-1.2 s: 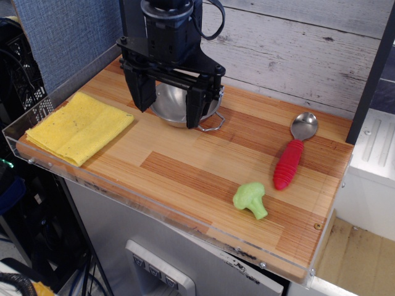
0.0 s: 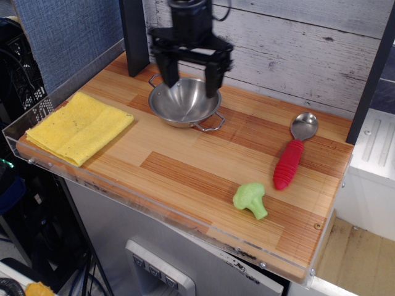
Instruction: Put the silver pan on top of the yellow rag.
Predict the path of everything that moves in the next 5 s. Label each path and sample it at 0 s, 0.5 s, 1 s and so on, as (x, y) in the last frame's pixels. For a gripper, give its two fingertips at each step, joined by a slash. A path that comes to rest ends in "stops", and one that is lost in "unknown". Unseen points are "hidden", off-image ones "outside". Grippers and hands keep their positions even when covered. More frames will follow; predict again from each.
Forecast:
silver pan: (185, 102) (187, 101) (188, 101) (187, 103) (188, 101) (190, 95) (163, 79) (99, 94) (58, 101) (53, 108) (55, 113)
black robot gripper: (171, 86)/(210, 97) (204, 90)/(242, 100) (210, 101)/(247, 110) (202, 107)/(235, 115) (207, 111)/(230, 117) (214, 104)/(224, 107) (184, 76)/(193, 80) (119, 89)/(129, 93) (77, 97)/(87, 102) (73, 110)/(83, 114) (79, 120)/(89, 124)

